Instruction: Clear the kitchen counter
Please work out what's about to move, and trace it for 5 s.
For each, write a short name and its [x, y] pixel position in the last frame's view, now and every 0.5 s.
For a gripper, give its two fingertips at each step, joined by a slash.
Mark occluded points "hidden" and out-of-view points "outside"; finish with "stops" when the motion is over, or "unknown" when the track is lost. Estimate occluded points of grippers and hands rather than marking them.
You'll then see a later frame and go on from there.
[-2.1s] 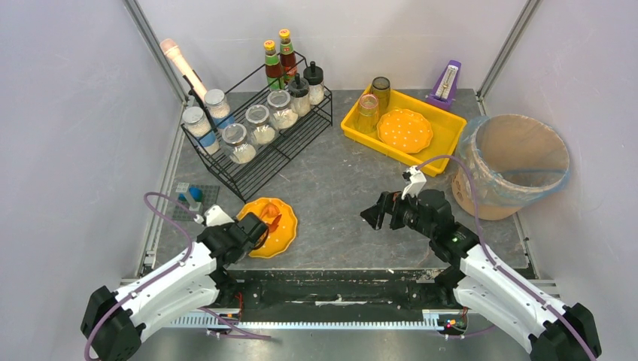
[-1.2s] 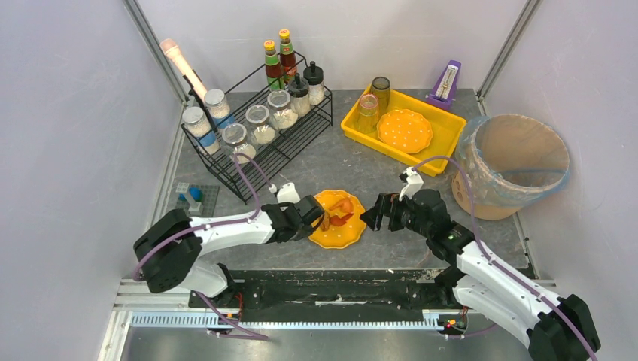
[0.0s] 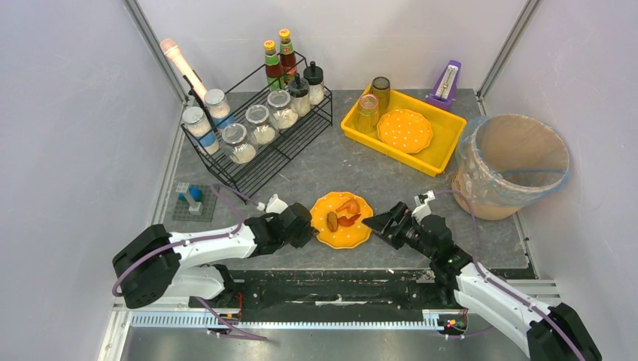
orange dotted plate: [342, 219] [344, 215] [347, 214] [348, 212] [348, 211] [355, 205] [364, 177] [382, 131] [417, 114] [480, 109] [539, 120]
brown food piece: [332, 221] [335, 218] [339, 216] [341, 216] [341, 216] [347, 211] [355, 182] [371, 134] [404, 115] [465, 107] [524, 113]
orange food piece: [350, 206] [350, 203] [351, 200] [351, 198] [350, 195] [356, 189] [367, 161] [389, 114] [428, 100] [494, 102] [556, 117]
red food piece: [348, 220] [350, 216] [353, 213] [354, 211] [354, 208] [361, 203] [370, 175] [389, 130] [424, 115] [486, 113] [544, 124]
robot's left gripper: [317, 230]/[317, 230] [321, 229]/[321, 229] [325, 228]/[325, 228] [330, 229]/[330, 229] [330, 233]/[331, 231] [300, 214]/[312, 198] [254, 177]/[283, 171] [250, 166]/[281, 166] stops
robot's right gripper: [363, 222]/[372, 232] [361, 223]/[370, 235] [358, 222]/[365, 233] [357, 221]/[363, 230] [360, 218]/[362, 222] [370, 219]/[373, 222] [379, 184]/[381, 189] [397, 137]/[398, 142] [427, 128]/[428, 134] [483, 125]/[481, 131] [535, 135]/[530, 141]

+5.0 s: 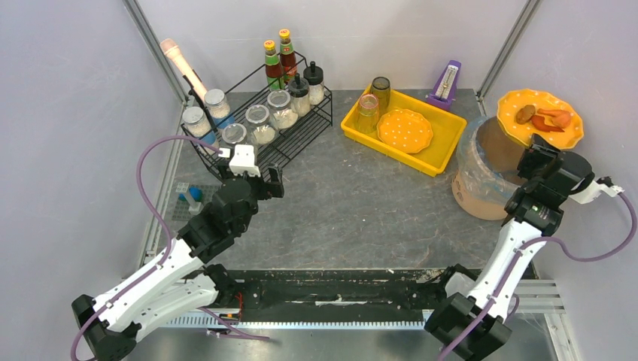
orange dotted plate: [540, 121] [544, 141] [527, 141] [527, 135] [534, 109] [459, 91] [404, 105] [405, 115] [403, 119] [403, 121] [403, 127]
brown food piece: [525, 114] [527, 138] [499, 145] hidden hidden hidden hidden hidden hidden hidden hidden
orange food piece: [557, 118] [564, 135] [520, 133] [485, 140] hidden hidden hidden hidden hidden hidden hidden
red food piece: [545, 125] [550, 144] [511, 144] [490, 151] hidden hidden hidden hidden hidden hidden hidden
robot's right gripper: [535, 135]/[531, 142] [542, 154]/[540, 162] [542, 151]/[547, 158] [539, 151]/[546, 155] [554, 116]/[561, 122] [473, 94]/[477, 98] [423, 107]/[428, 111] [423, 115]/[428, 119] [419, 122]/[423, 125] [419, 122]/[423, 126] [414, 132]/[422, 142]

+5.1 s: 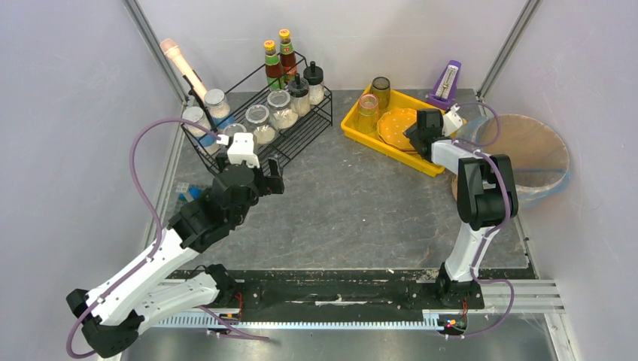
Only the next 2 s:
robot's left gripper: [249, 166]/[281, 167] [228, 173]/[261, 172] [209, 181]/[241, 178] [198, 195]/[228, 190] [197, 210]/[225, 202]
robot's right gripper: [412, 133]/[424, 147] [408, 118]/[429, 136] [418, 112]/[451, 119] [453, 171]/[489, 178] [456, 184]/[491, 194]

